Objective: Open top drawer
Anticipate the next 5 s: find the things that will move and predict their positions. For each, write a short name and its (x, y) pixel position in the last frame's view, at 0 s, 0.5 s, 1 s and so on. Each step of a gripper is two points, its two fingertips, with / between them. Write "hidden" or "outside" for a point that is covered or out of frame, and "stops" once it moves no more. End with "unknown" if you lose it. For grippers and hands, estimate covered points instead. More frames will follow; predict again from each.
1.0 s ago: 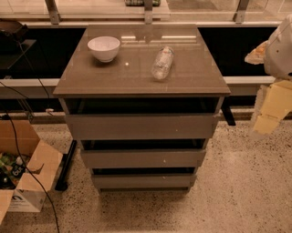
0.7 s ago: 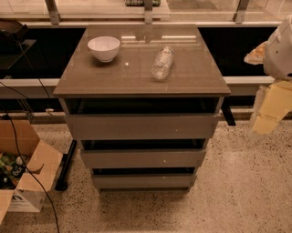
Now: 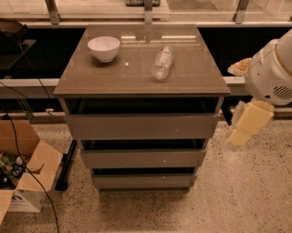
robot gripper with yellow fingers: (229, 71)/(229, 147) (211, 88)/(202, 155) (207, 93)/(197, 157) (205, 95)/(196, 159) (203, 97)/(194, 159) (198, 97)/(189, 154) (197, 101)/(187, 153) (194, 103)/(184, 150) (190, 104)/(178, 147) (187, 107)/(174, 147) (184, 109)/(170, 143)

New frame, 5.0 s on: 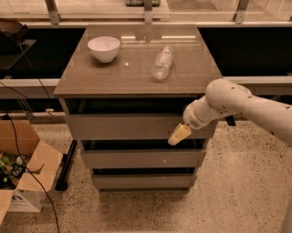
grey top drawer: (142, 118) (142, 119) (141, 121) (141, 122) (142, 123) (142, 123) (142, 125) (142, 126) (142, 129) (142, 132) (142, 134)
robot gripper with yellow fingers: (184, 109)/(170, 143) (182, 111)/(173, 134) (180, 115)/(175, 130) (180, 116)/(175, 131) (181, 115)/(174, 137) (181, 113)/(173, 146) (181, 116)/(173, 149) (181, 122)/(175, 149) (179, 132)/(178, 145) (180, 138)/(179, 152) (182, 141)/(179, 162)

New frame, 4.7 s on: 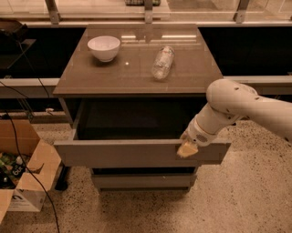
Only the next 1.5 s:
grey top drawer: (142, 133) (142, 135) (142, 138) (142, 139)
robot gripper with yellow fingers: (180, 139)/(179, 154) (183, 142)/(180, 167) (186, 145)/(180, 179) (188, 147)/(181, 187)

